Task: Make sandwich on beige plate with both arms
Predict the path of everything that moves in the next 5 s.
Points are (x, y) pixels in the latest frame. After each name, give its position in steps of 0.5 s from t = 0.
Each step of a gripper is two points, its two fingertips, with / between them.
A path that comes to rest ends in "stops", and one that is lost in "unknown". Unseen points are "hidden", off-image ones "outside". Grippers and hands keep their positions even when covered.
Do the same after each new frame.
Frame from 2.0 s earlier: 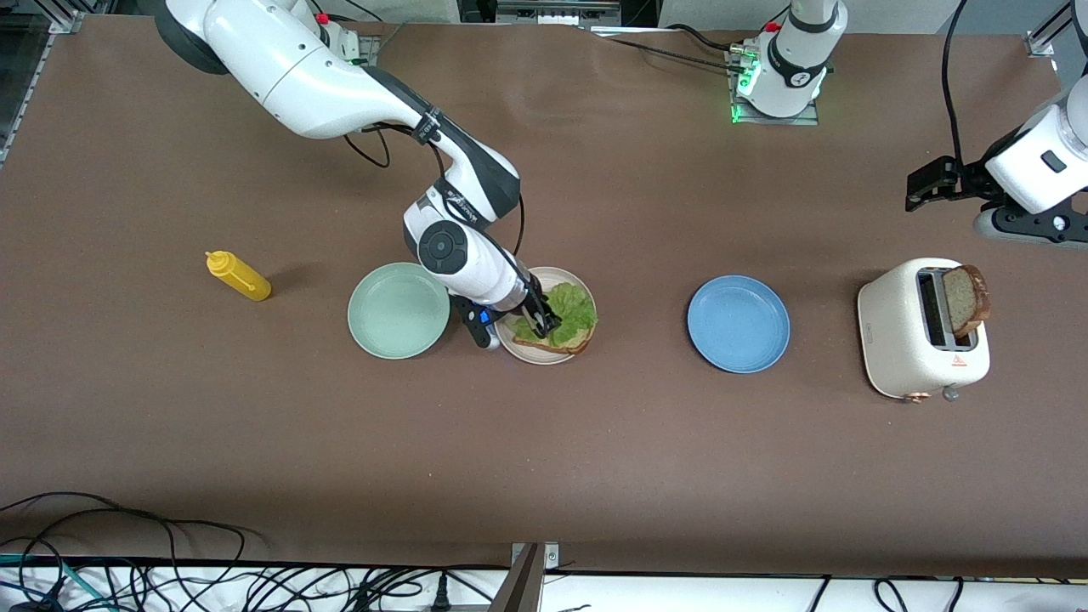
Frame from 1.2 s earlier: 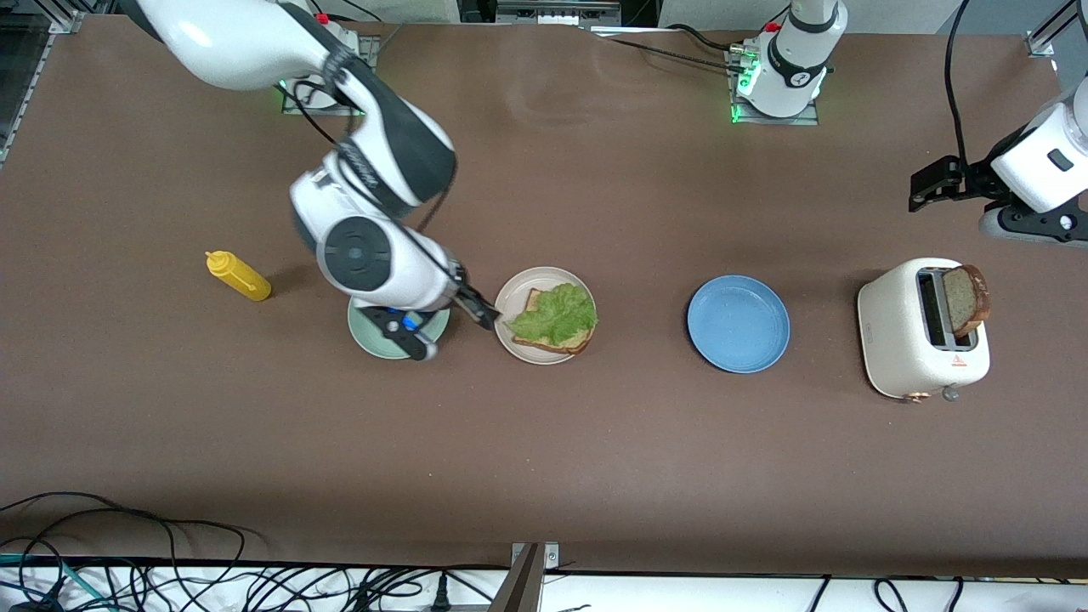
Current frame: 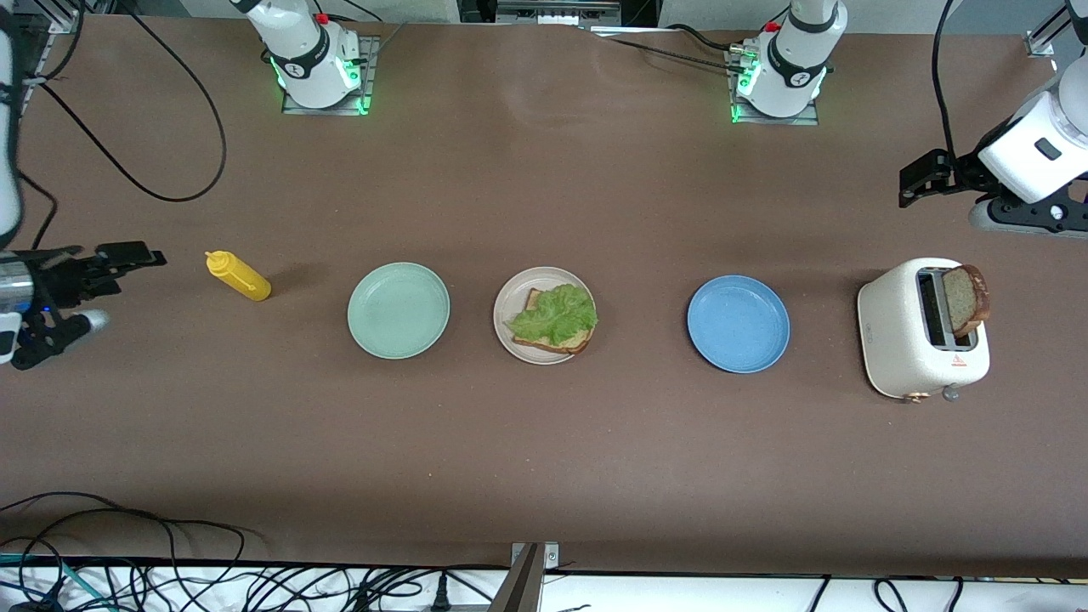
yellow mustard bottle: (240, 275) (240, 275) (240, 275) (240, 275) (242, 278) (260, 285) (282, 293) (318, 301) (395, 309) (441, 299) (462, 298)
robot's left gripper: (904, 200)/(975, 207) (909, 203)/(980, 209) (912, 222)/(981, 227) (898, 229)/(964, 235) (883, 226)/(949, 235) (839, 209)/(907, 225) (827, 207)/(894, 224) (857, 214)/(925, 228) (884, 223)/(951, 233) (894, 230)/(960, 238) (882, 225)/(947, 235)
robot's right gripper: (120, 286)/(161, 259) (143, 293)/(152, 250) (201, 305)/(198, 259) (228, 303)/(224, 258) (245, 294)/(243, 265) (251, 297)/(250, 284) (256, 301)/(256, 296) (314, 303)/(315, 297) (368, 307)/(369, 302) (425, 301)/(426, 296) (451, 298)/(450, 294)

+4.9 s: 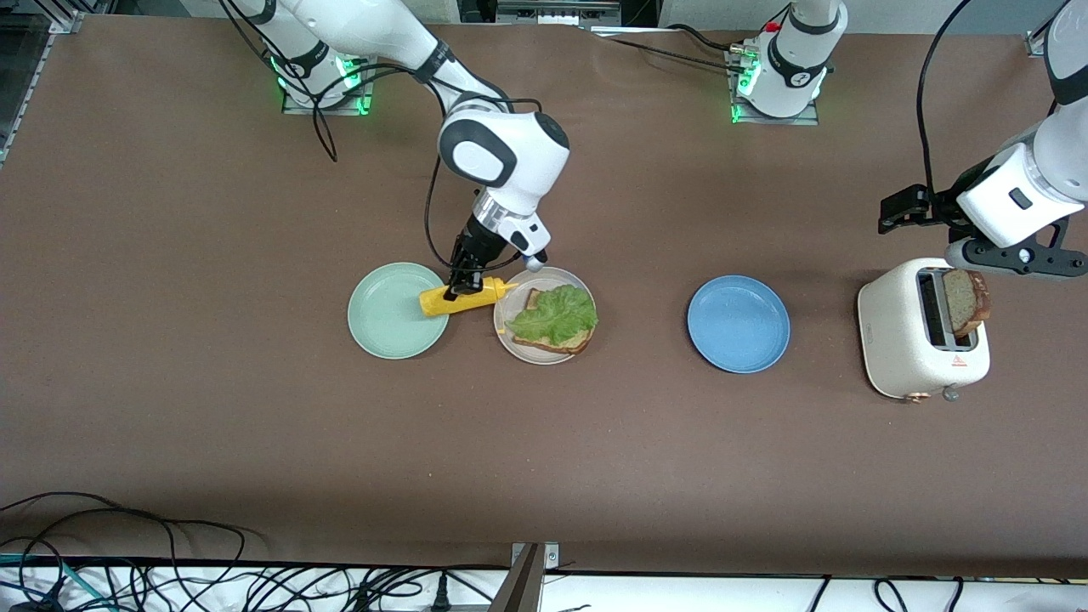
yellow mustard bottle: (462, 296) (457, 308) (367, 309) (286, 299) (236, 279) (227, 270) (238, 270) stops
toasted bread slice: (962, 301) (962, 301) (962, 301) (962, 301) (962, 301) (962, 301) (962, 301) (962, 301) (970, 301) (968, 271) (875, 252)
robot's left gripper: (883, 226)/(948, 235) (868, 222)/(933, 233) (878, 222)/(945, 232) (901, 227)/(971, 235) (950, 253)/(1025, 258) (950, 286)/(1014, 298) (952, 293)/(1014, 305) (952, 290)/(993, 297) (977, 294)/(984, 295) (999, 258)/(1005, 259) (900, 239)/(905, 241)
robot's right gripper: (449, 298)/(448, 294) (447, 307)/(446, 303) (348, 311)/(349, 305) (275, 301)/(275, 295) (226, 281)/(226, 275) (231, 276)/(231, 271) (242, 276)/(241, 272) stops

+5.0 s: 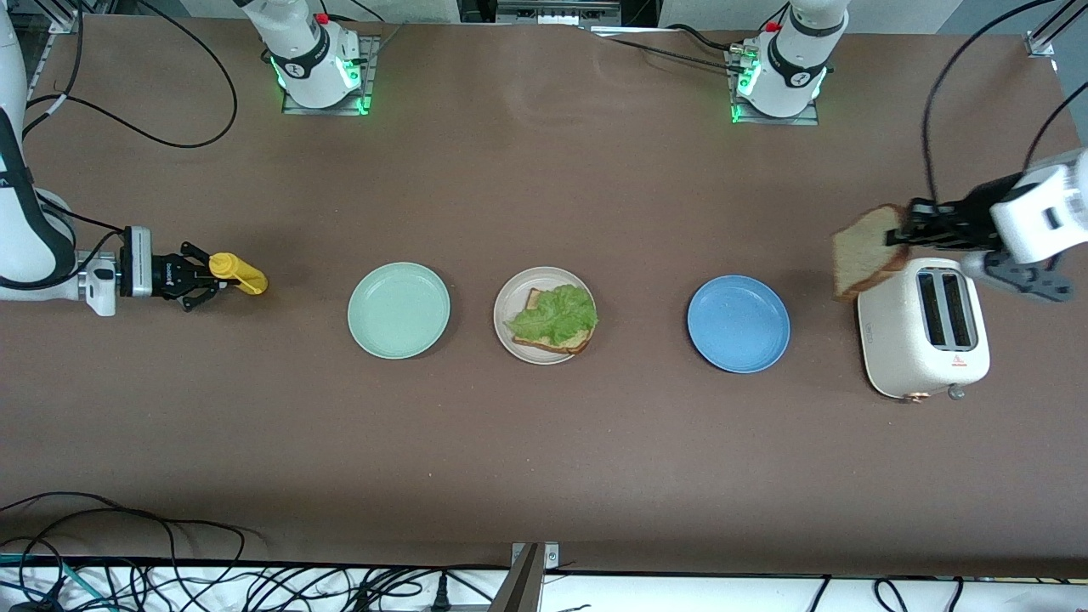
toasted bread slice: (869, 252) (694, 243) (602, 277) (550, 300) (543, 308) (546, 312) stops
robot's left gripper: (892, 239)/(897, 241) (707, 235)/(711, 237) (613, 271)/(616, 273) (566, 295)/(569, 296) (561, 304)/(563, 306) (565, 305)/(573, 313) (607, 323)/(626, 342) (661, 314)/(689, 336) (776, 283)/(818, 307) (829, 231)/(894, 245) (877, 224)/(951, 230)
robot's right gripper: (241, 279)/(241, 274) (241, 279)/(241, 274) (241, 279)/(241, 274) (239, 283)/(239, 271) (208, 304)/(208, 263) (140, 316)/(144, 267) (94, 315)/(109, 262) (86, 303)/(116, 254) (82, 281)/(126, 246) (103, 264)/(162, 244) (121, 253)/(183, 246)

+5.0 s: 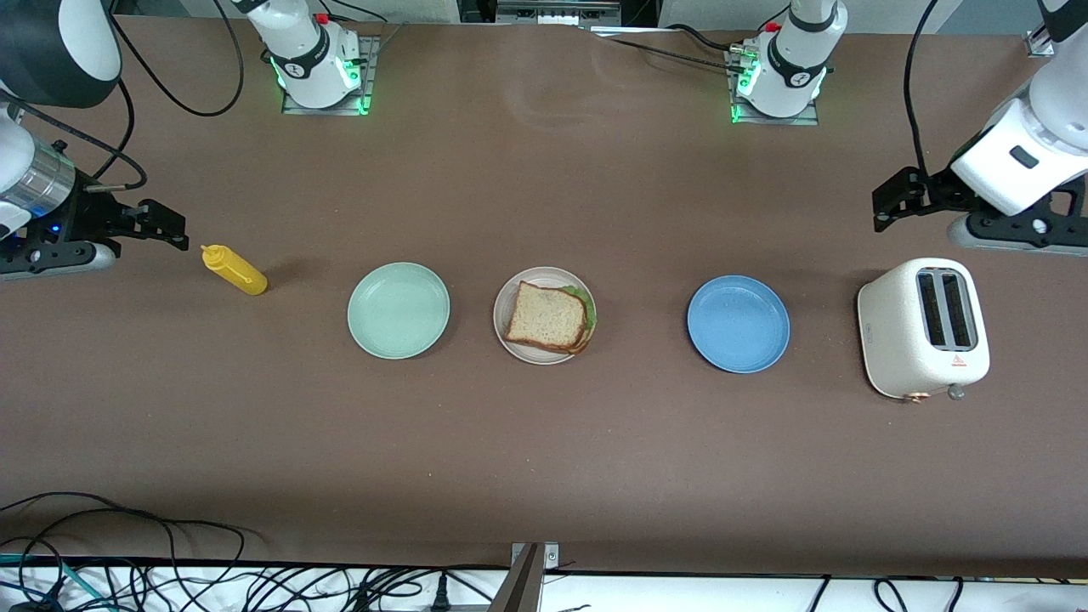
robot's left gripper: (879, 224)/(953, 231) (879, 222)/(955, 228) (873, 206)/(944, 214) (873, 194)/(944, 201) (859, 186)/(930, 195) (855, 178)/(927, 189) (836, 164)/(908, 177) (836, 160)/(908, 173) (837, 159)/(909, 173) (848, 155)/(922, 169) (862, 166)/(935, 175)
robot's right gripper: (121, 253)/(183, 246) (136, 253)/(197, 246) (140, 253)/(200, 246) (140, 253)/(200, 246) (140, 254)/(201, 246) (140, 253)/(200, 246) (147, 254)/(207, 246) stops

